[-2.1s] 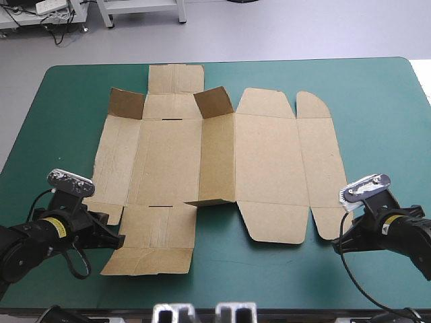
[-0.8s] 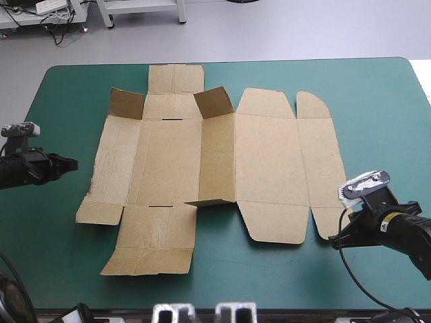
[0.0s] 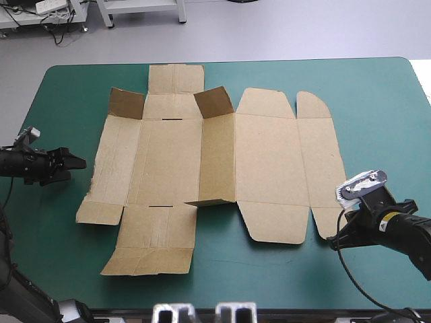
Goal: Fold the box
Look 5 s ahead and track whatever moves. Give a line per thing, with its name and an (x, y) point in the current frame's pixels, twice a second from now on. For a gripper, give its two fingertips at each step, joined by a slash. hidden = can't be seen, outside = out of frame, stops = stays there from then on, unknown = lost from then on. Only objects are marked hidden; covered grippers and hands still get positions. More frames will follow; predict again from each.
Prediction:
brown cardboard box: (212, 168) (215, 168) (222, 167) (233, 164) (241, 166) (242, 186) (240, 203) (228, 210) (217, 213) (211, 213) (208, 213)
left gripper: (86, 164)/(71, 176) (113, 169)/(102, 176) (134, 171)/(128, 173) (143, 158)/(139, 161) (152, 136)/(149, 140) (169, 128)/(168, 132) (183, 122)/(184, 127) (189, 126)/(189, 132) (190, 127)/(190, 134) (188, 126)/(188, 133) (191, 124)/(190, 131)
right gripper: (346, 217)/(349, 213) (345, 217)/(349, 213) (344, 217)/(348, 213) (343, 213)/(346, 209) (340, 190)/(344, 185) (344, 146)/(348, 141) (342, 110)/(346, 105) (318, 96)/(321, 92) (294, 106)/(298, 103) (288, 136)/(291, 133) (294, 150)/(297, 147)

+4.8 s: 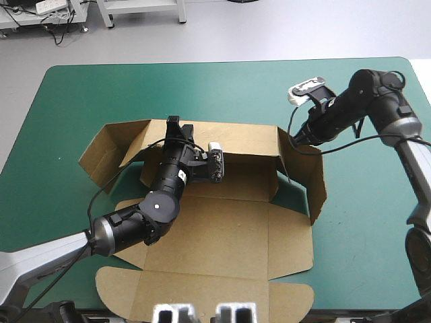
brown cardboard box: (209, 213) (206, 213) (205, 213) (202, 214) (201, 216) (216, 216) (229, 215) (234, 213) (249, 210) (246, 213) (243, 216)
left gripper: (189, 126)/(188, 133) (195, 122)/(193, 129) (194, 125)/(193, 132) (191, 130)/(190, 136) (192, 129)/(191, 136) (202, 124)/(202, 131) (212, 123)/(212, 129) (213, 133)/(215, 153) (214, 148)/(218, 182) (148, 127)/(152, 149) (82, 107)/(85, 115)
right gripper: (294, 142)/(298, 139) (294, 161)/(295, 157) (289, 174)/(291, 168) (279, 190)/(286, 175) (268, 198)/(289, 171) (266, 183)/(292, 160) (268, 168)/(292, 151) (278, 148)/(290, 140) (284, 133)/(292, 129) (292, 137)/(299, 132) (299, 142)/(306, 136)

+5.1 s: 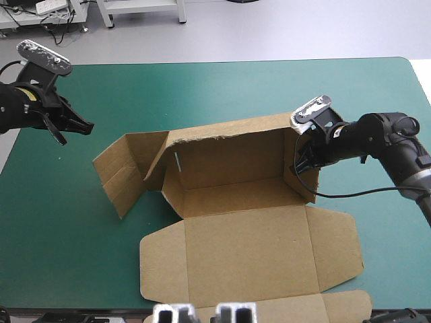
brown cardboard box: (242, 217) (246, 216) (249, 215) (248, 214) (248, 214) (251, 214) (263, 183) (277, 137) (265, 126) (260, 123) (274, 134)
left gripper: (67, 102)/(70, 108) (57, 102)/(60, 108) (61, 105)/(63, 110) (62, 106)/(65, 110) (65, 106)/(68, 111) (76, 109)/(79, 113) (65, 106)/(68, 111) (46, 102)/(49, 107) (87, 120)/(87, 125) (142, 111)/(142, 116) (166, 108)/(168, 115)
right gripper: (301, 143)/(308, 137) (292, 139)/(299, 136) (280, 144)/(288, 139) (277, 138)/(290, 135) (283, 159)/(296, 151) (284, 161)/(293, 155) (300, 121)/(308, 117) (324, 66)/(331, 62) (341, 50)/(348, 47) (330, 52)/(336, 50) (318, 67)/(325, 64)

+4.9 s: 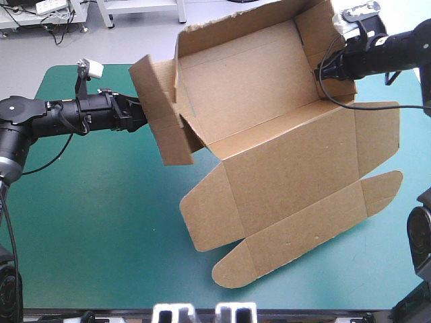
brown cardboard box: (275, 134) (270, 136) (262, 132) (244, 145) (242, 157) (241, 170) (239, 182) (236, 191) (233, 199) (235, 205) (234, 206)
left gripper: (165, 109)/(165, 114) (170, 105)/(181, 116) (168, 102)/(181, 112) (166, 107)/(176, 109) (163, 114)/(173, 116) (161, 121)/(170, 122) (159, 128)/(166, 129) (168, 133)/(175, 134) (176, 138)/(183, 139) (175, 143)/(190, 148) (167, 130)/(193, 138)
right gripper: (322, 67)/(329, 65) (304, 64)/(311, 62) (300, 62)/(307, 59) (274, 71)/(281, 69) (272, 85)/(279, 82) (270, 98)/(277, 96) (268, 112)/(275, 109) (273, 130)/(280, 128) (278, 148)/(284, 146) (277, 154)/(288, 150) (267, 155)/(295, 148)

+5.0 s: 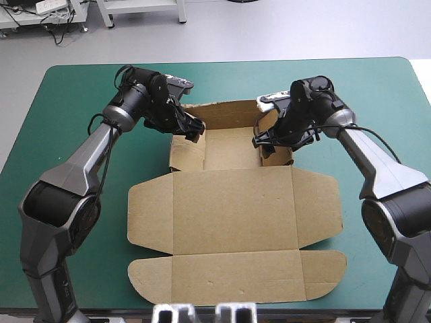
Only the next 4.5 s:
brown cardboard box: (234, 206) (234, 206) (235, 206) (262, 214) (307, 168) (338, 144) (346, 153) (354, 163) (357, 166) (357, 166)
left gripper: (170, 133)/(196, 141) (135, 88)/(147, 94) (85, 158)/(96, 162) (104, 230)/(110, 234) (106, 233)/(112, 238) (108, 233)/(114, 238) (109, 229)/(115, 234) (111, 226)/(117, 230) (114, 225)/(120, 229) (118, 219)/(123, 223)
right gripper: (266, 156)/(294, 149) (279, 138)/(300, 130) (267, 147)/(293, 141) (278, 143)/(285, 140) (343, 103)/(350, 100) (382, 79)/(389, 77) outside outside (331, 42)/(341, 35) (320, 101)/(329, 95)

